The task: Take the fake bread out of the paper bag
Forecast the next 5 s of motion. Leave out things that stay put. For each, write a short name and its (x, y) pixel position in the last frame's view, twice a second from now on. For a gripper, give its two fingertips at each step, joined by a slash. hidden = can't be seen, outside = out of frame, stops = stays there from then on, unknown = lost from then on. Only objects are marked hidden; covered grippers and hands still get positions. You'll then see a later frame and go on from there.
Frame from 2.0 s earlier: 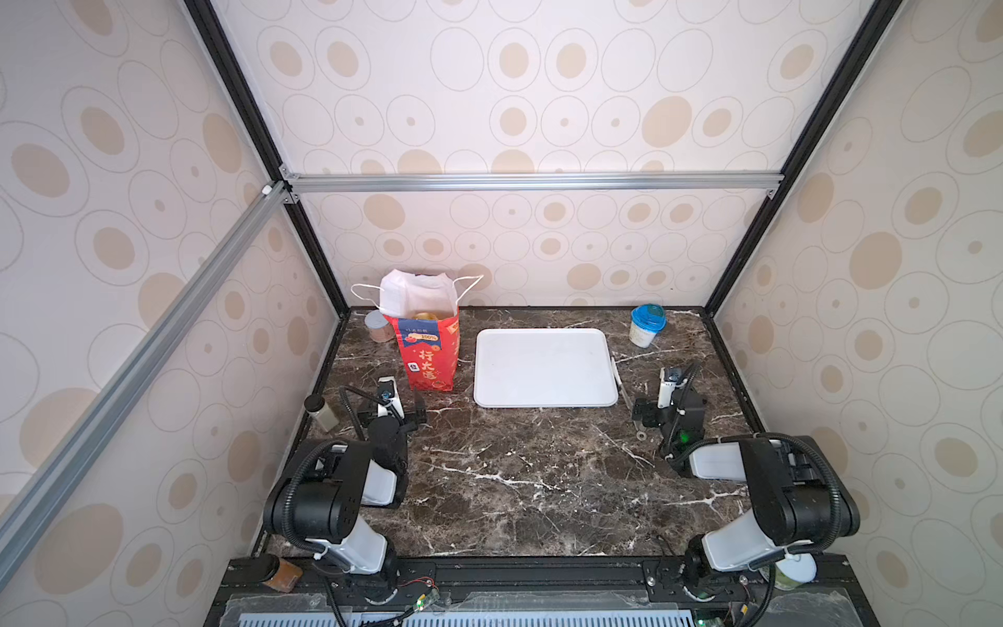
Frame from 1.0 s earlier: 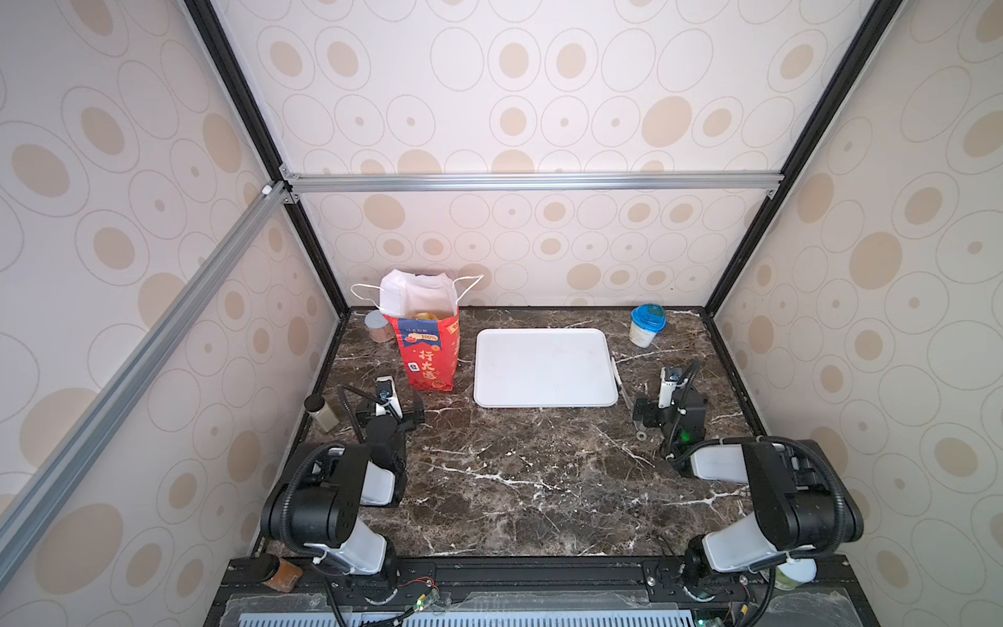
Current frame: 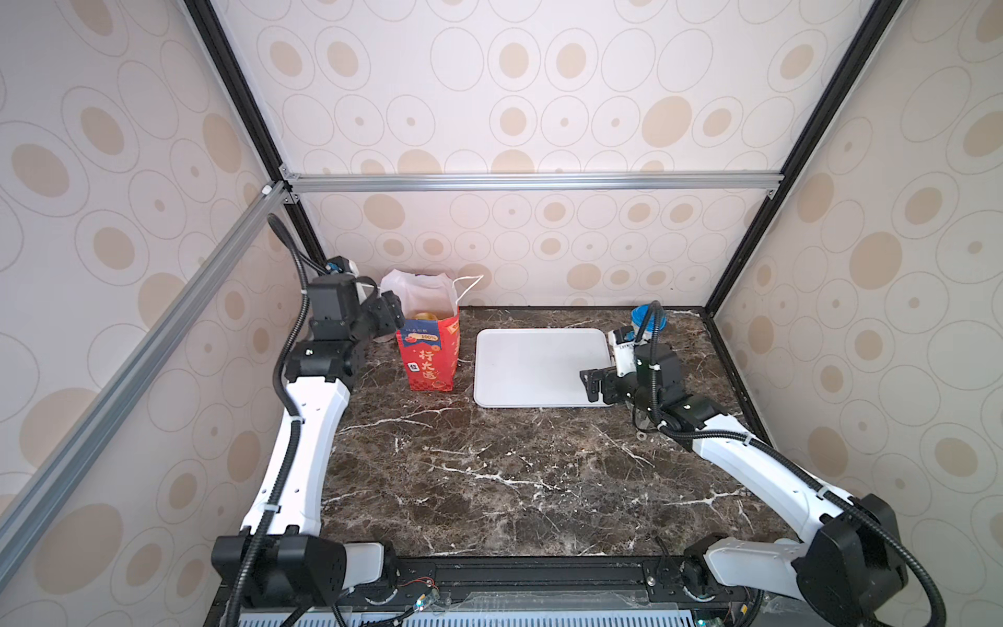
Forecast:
red paper bag: (425, 331) (425, 331) (425, 331) (425, 330) (429, 328) (420, 320) (423, 348) (439, 389) (435, 401) stops
ring-shaped fake bread: (423, 320) (423, 320) (423, 320) (424, 320) (427, 320) (420, 313) (433, 356) (442, 412) (436, 432) stops
long twisted orange fake bread: hidden hidden hidden hidden hidden hidden (439, 368) hidden hidden (440, 398) (440, 398)
robot's left gripper: (361, 313)/(396, 301) (373, 312)/(393, 300) (378, 317)/(396, 303) (388, 306)/(394, 301) (398, 299)/(399, 298) (397, 276)/(398, 276) (431, 319)/(432, 319) (437, 372)/(438, 372) (438, 388)/(439, 388) stops
robot's right gripper: (583, 371)/(620, 363) (551, 390)/(583, 378) (547, 389)/(577, 377) (548, 390)/(577, 378) (550, 392)/(579, 381) (551, 393)/(580, 382) (554, 392)/(584, 383) (564, 392)/(597, 382) (620, 402)/(658, 407) (627, 417)/(664, 424) (629, 407)/(657, 413)

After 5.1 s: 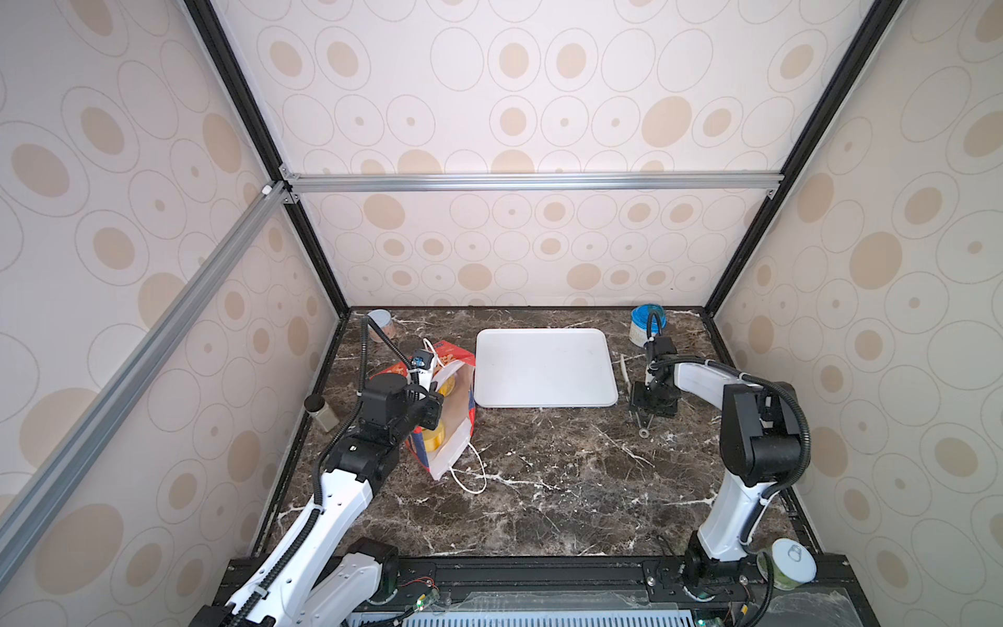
white-tipped tongs: (639, 395) (647, 398) (636, 410) (608, 429) (581, 448) (561, 462) (552, 460) (551, 460) (554, 463) (556, 464) (553, 451)
robot's right gripper: (631, 406)/(653, 411) (640, 416)/(649, 418) (640, 419)/(649, 421) (606, 426)/(615, 425) (573, 464)/(580, 459) (557, 482)/(571, 473) (545, 479)/(568, 467) (536, 468)/(556, 459) (553, 484)/(569, 475) (551, 478)/(565, 468) (552, 455)/(565, 448)

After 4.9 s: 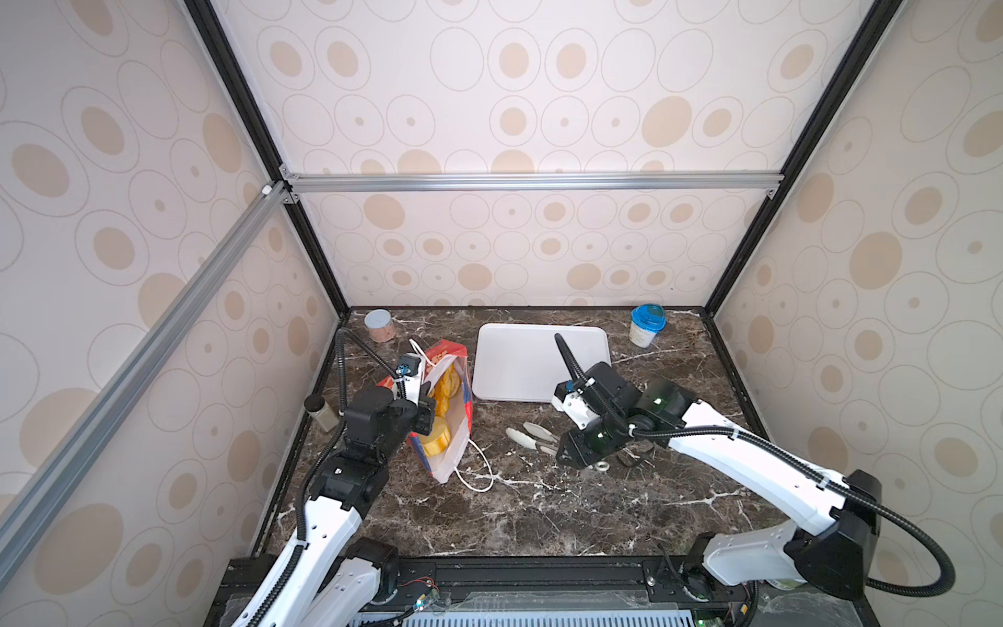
red paper bag: (428, 404) (431, 413) (434, 414) (437, 416) (438, 417) (438, 417) (434, 414) (427, 406) (422, 402) (415, 409) (405, 416)
white-tipped tongs: (555, 450) (544, 455) (521, 460) (498, 466) (493, 466) (496, 467) (509, 463) (523, 454) (556, 419) (551, 378) (536, 369)
ring-shaped fake bread: (434, 437) (434, 444) (437, 449) (440, 453) (443, 455) (445, 453) (453, 446) (463, 438) (501, 390) (509, 347) (500, 342)
long twisted orange fake bread: (444, 397) (445, 407) (444, 414) (442, 421) (442, 426) (442, 426) (442, 426) hidden hidden (422, 403) hidden
robot's left gripper: (428, 383)/(429, 384) (436, 392)/(437, 393) (438, 402)/(440, 403) (440, 405)/(441, 405) (446, 410)/(447, 411) (444, 411)/(445, 412) (434, 406)/(436, 406) (436, 388)/(437, 388) (431, 385)/(433, 385) (411, 393)/(412, 393) (411, 400)/(413, 401)
robot's right gripper: (552, 459)/(566, 452) (543, 474)/(552, 468) (491, 469)/(499, 471) (490, 474)/(500, 479) (492, 467)/(502, 474) (494, 472)/(500, 476) (507, 467)/(513, 468) (522, 460)/(528, 460) (563, 427)/(568, 429) (545, 378)/(549, 382) (533, 367)/(536, 372)

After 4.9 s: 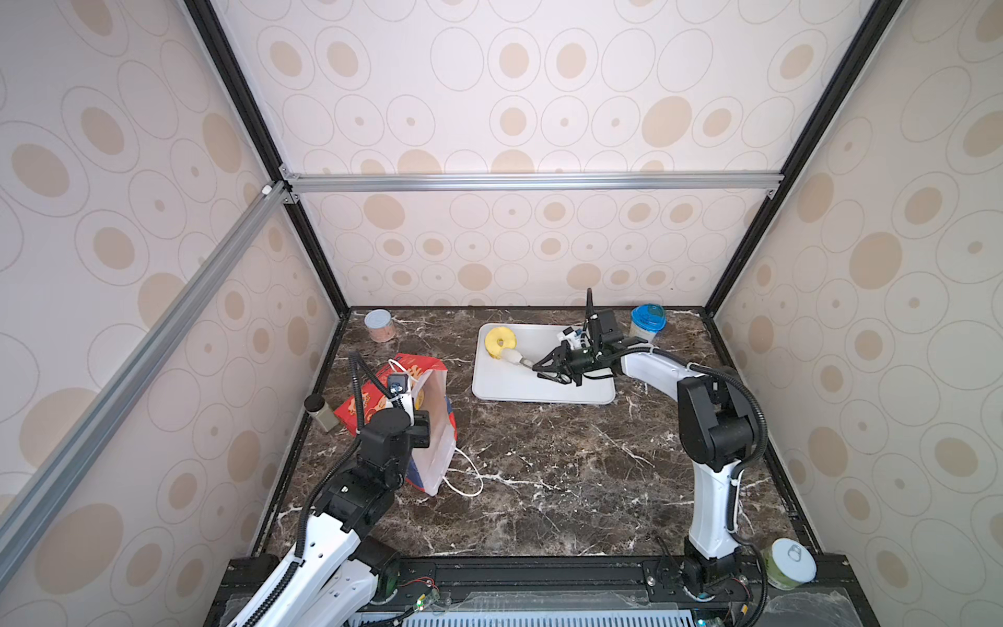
red paper bag: (404, 415) (409, 418) (414, 420) (418, 421) (422, 422) (424, 422) (424, 422) (426, 424) (436, 428) (443, 428) (429, 412)
white-tipped tongs: (536, 368) (539, 374) (542, 380) (531, 415) (502, 446) (480, 440) (466, 434) (463, 435) (491, 446) (513, 456) (519, 459)
robot's left gripper: (410, 400)/(412, 400) (423, 403)/(424, 403) (425, 405)/(426, 405) (434, 405)/(435, 406) (440, 406)/(441, 407) (443, 412)/(444, 413) (446, 413)/(447, 414) (445, 413)/(446, 414) (452, 416)/(453, 416) (455, 414)/(456, 415) (442, 397)/(443, 397)
robot's right gripper: (533, 367)/(537, 372) (535, 370)/(541, 378) (541, 373)/(546, 381) (541, 419)/(545, 424) (509, 467)/(517, 468) (484, 447)/(494, 446) (470, 435)/(481, 433) (465, 440)/(469, 439) (499, 456)/(505, 454) (511, 465)/(517, 464) (522, 466)/(526, 466)

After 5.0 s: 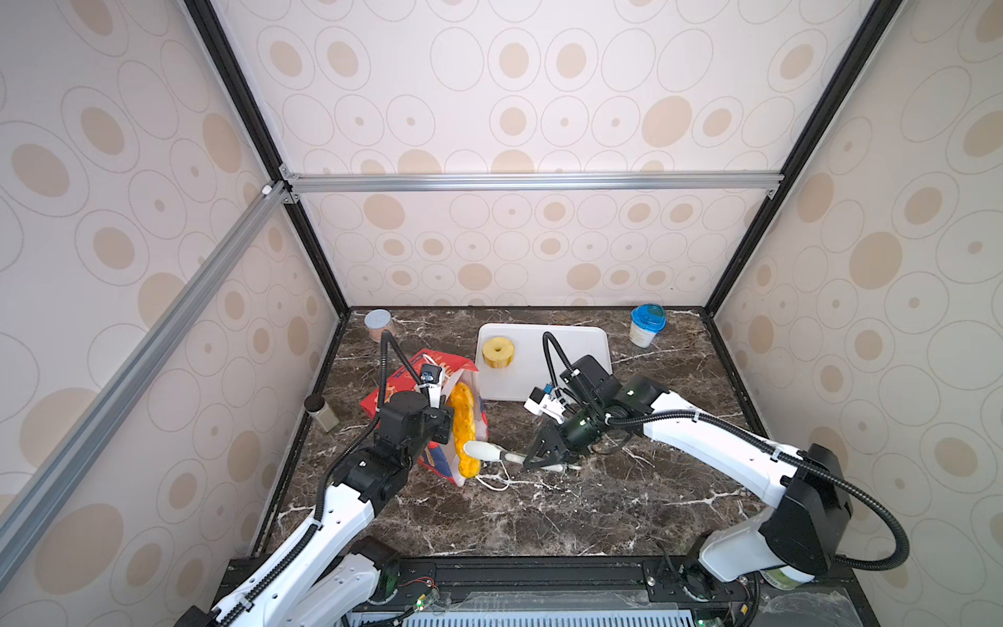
white-tipped tongs: (519, 459) (561, 464) (564, 387) (555, 386) (552, 390) (556, 390) (558, 414) (528, 471) (486, 443) (470, 441) (483, 447)
long twisted orange fake bread: (464, 429) (503, 422) (533, 353) (525, 356) (522, 364) stops
ridged oval fake bread: hidden hidden (425, 409) (428, 412) (429, 414) (434, 415) (442, 423) (444, 426) hidden hidden hidden
robot's left gripper: (442, 397)/(443, 397) (425, 389)/(427, 389) (413, 394)/(415, 395) (418, 397)/(420, 397) (422, 399)/(423, 399) (423, 397)/(424, 397) (440, 405)/(442, 406) (448, 408)/(450, 408) stops
robot's right gripper: (522, 466)/(526, 466) (565, 474)/(568, 475) (566, 391)/(569, 395) (556, 387)/(558, 392) (554, 392)/(557, 399) (559, 395)/(563, 403) (562, 420)/(568, 425) (537, 484)/(544, 486) (490, 449)/(500, 452) (478, 445)/(490, 448) (482, 452)/(487, 452)

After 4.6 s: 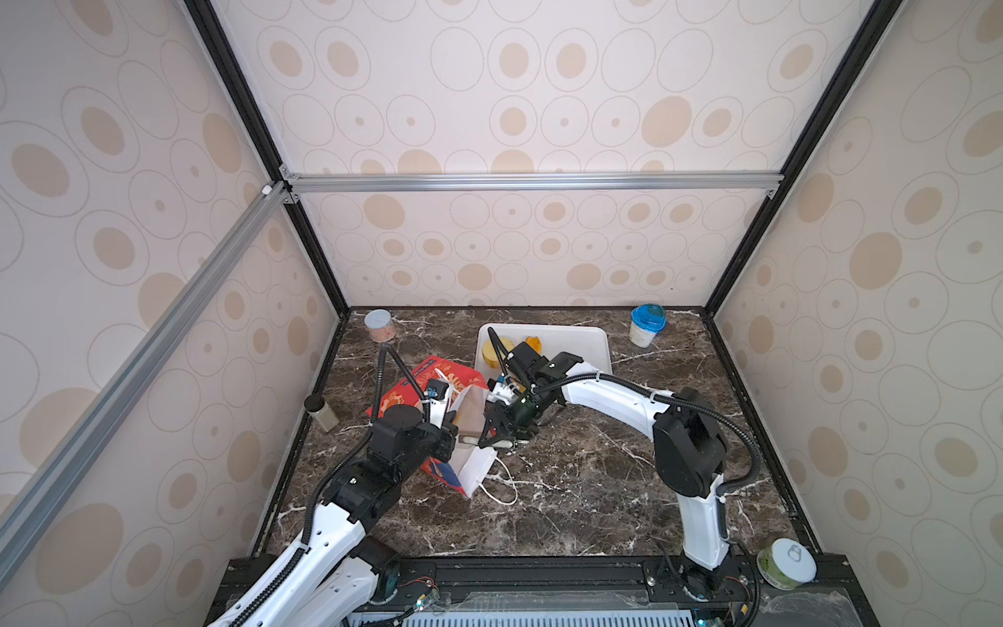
white-tipped tongs: (467, 440) (488, 449) (508, 457) (511, 459) (497, 456) (490, 455) (502, 454) (508, 462) (537, 475) (580, 399) (583, 381)
ridged oval fake bread: hidden hidden (461, 434) (459, 431) (459, 426) (456, 429) (461, 430) (464, 438) (486, 445) (552, 366) (561, 353)
robot's left gripper: (453, 413)/(454, 413) (447, 415)/(448, 415) (447, 414)/(448, 414) (447, 412)/(449, 413) (448, 412)/(449, 413) (446, 412)/(448, 413) (444, 412)/(445, 413) (442, 407)/(443, 407) (437, 393)/(438, 393) (431, 391)/(432, 391) (431, 400)/(432, 400)
robot's right gripper: (476, 445)/(488, 447) (488, 456)/(493, 456) (508, 465)/(513, 464) (509, 467)/(519, 465) (499, 463)/(511, 461) (491, 460)/(497, 460) (503, 458)/(508, 457) (515, 469)/(520, 468) (548, 487)/(551, 485) (587, 396)/(590, 399) (585, 384)/(589, 387)

